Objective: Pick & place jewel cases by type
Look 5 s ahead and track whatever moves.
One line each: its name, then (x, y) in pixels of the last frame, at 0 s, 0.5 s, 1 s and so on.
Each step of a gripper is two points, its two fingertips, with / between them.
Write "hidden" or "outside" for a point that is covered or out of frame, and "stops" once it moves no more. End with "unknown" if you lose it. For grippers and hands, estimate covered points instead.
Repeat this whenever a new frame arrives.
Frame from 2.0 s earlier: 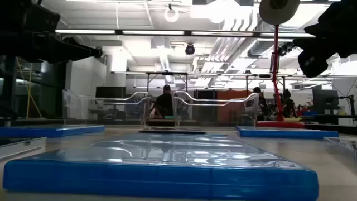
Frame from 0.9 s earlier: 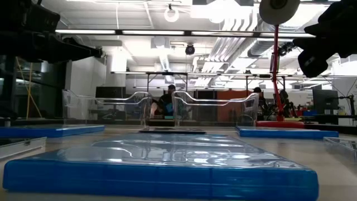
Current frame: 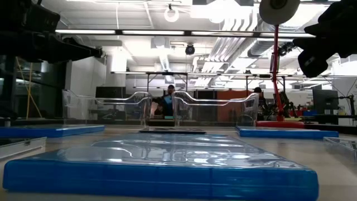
robot's left gripper: (98, 46)/(88, 45) (98, 46)/(88, 45) (98, 46)/(88, 45) (99, 48)/(92, 41) (98, 53)/(93, 34) (98, 56)/(95, 33) (98, 56)/(95, 34) (99, 32)/(94, 10) (116, 17)/outside (125, 48)/(132, 29) (129, 80)/(140, 62)
robot's right gripper: (304, 33)/(296, 42) (304, 33)/(296, 42) (304, 33)/(296, 42) (304, 33)/(296, 42) (296, 29)/(289, 37) (290, 16)/(285, 27) (292, 4)/(286, 15) outside/(287, 2) outside (252, 11)/(256, 17) (247, 58)/(253, 62)

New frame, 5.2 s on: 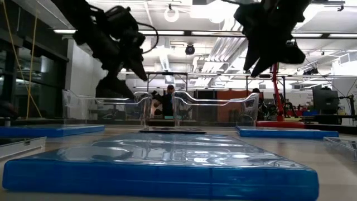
clear CD jewel case with black tray: (172, 131) (172, 131) (172, 131) (172, 131) (172, 131) (172, 131) (172, 131) (172, 131) (177, 131) (183, 131) (182, 130)
robot's left gripper: (134, 90)/(146, 72) (123, 116)/(141, 100) (131, 124)/(150, 107) (134, 128)/(154, 112) (134, 128)/(155, 112) (139, 126)/(158, 109) (140, 125)/(159, 108) (138, 126)/(158, 107) (139, 131)/(161, 113) (150, 132)/(171, 114) (146, 135)/(167, 117)
robot's right gripper: (244, 72)/(250, 77) (239, 92)/(245, 97) (238, 98)/(244, 104) (232, 110)/(238, 116) (216, 112)/(229, 128) (213, 111)/(226, 127) (208, 110)/(220, 123) (192, 122)/(205, 134) (194, 124)/(207, 136) (191, 121)/(203, 134) (186, 115)/(198, 129)

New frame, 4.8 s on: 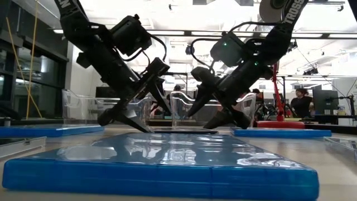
clear CD jewel case with black tray: (184, 131) (181, 127) (177, 118) (172, 111) (172, 111) (170, 108) (170, 107) (171, 107) (172, 104) (174, 103) (177, 106)
robot's left gripper: (148, 133)/(169, 115) (144, 136)/(165, 119) (143, 136)/(164, 120) (142, 137)/(163, 120) (143, 136)/(163, 120) (144, 136)/(164, 119) (149, 133)/(167, 116) (149, 133)/(167, 116) (152, 131)/(171, 114) (156, 128)/(174, 111) (156, 129)/(173, 111)
robot's right gripper: (187, 117)/(199, 131) (184, 104)/(195, 120) (181, 92)/(191, 109) (172, 74)/(180, 94) (174, 78)/(182, 97) (171, 68)/(178, 89) (172, 68)/(179, 89) (173, 71)/(180, 92) (172, 66)/(179, 90) (174, 76)/(183, 98) (181, 90)/(191, 108)

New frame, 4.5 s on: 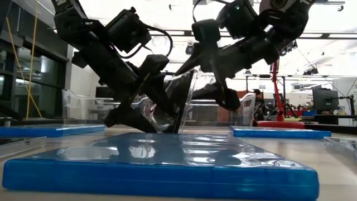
clear CD jewel case with black tray: (174, 103) (177, 106) (179, 109) (182, 112) (182, 111) (184, 107) (190, 86) hidden hidden hidden (211, 34)
robot's left gripper: (156, 128)/(174, 111) (156, 129)/(173, 111) (156, 128)/(173, 111) (156, 128)/(172, 111) (167, 116)/(178, 98) (171, 105)/(180, 86) (185, 83)/(191, 61) (203, 40)/(202, 16) (200, 18)/outside outside outside
robot's right gripper: (174, 76)/(183, 98) (181, 90)/(191, 108) (187, 98)/(193, 109) (190, 102)/(192, 106) (191, 103)/(192, 104) (194, 98)/(195, 100) (201, 75)/(202, 77) (203, 71)/(204, 73) (189, 23)/(189, 25) outside (209, 25)/(209, 26)

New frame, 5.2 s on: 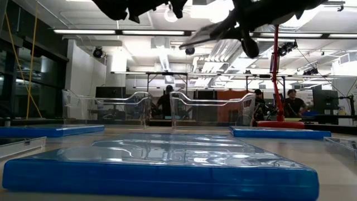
clear CD jewel case with black tray: (211, 34) (210, 50) (209, 67) (209, 78) (209, 79) (208, 82) (204, 88) (212, 41) hidden hidden hidden
robot's right gripper: (209, 36)/(209, 37) (218, 52)/(218, 53) (215, 66)/(216, 67) (211, 78)/(212, 78) (212, 77)/(212, 78) (208, 84)/(208, 84) (208, 86)/(209, 86) (210, 46)/(210, 47) outside outside outside

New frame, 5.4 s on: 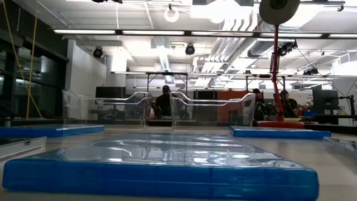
clear CD jewel case with black tray: hidden hidden hidden hidden hidden (201, 74) (203, 75) (203, 79) (203, 92) (204, 98) (206, 104)
robot's right gripper: outside outside outside (214, 40)/(215, 40) (205, 72)/(205, 72) (204, 74)/(205, 75) (204, 72)/(204, 73) (206, 74)/(207, 74) (205, 87)/(206, 88) (206, 85)/(207, 86) (205, 83)/(211, 88)

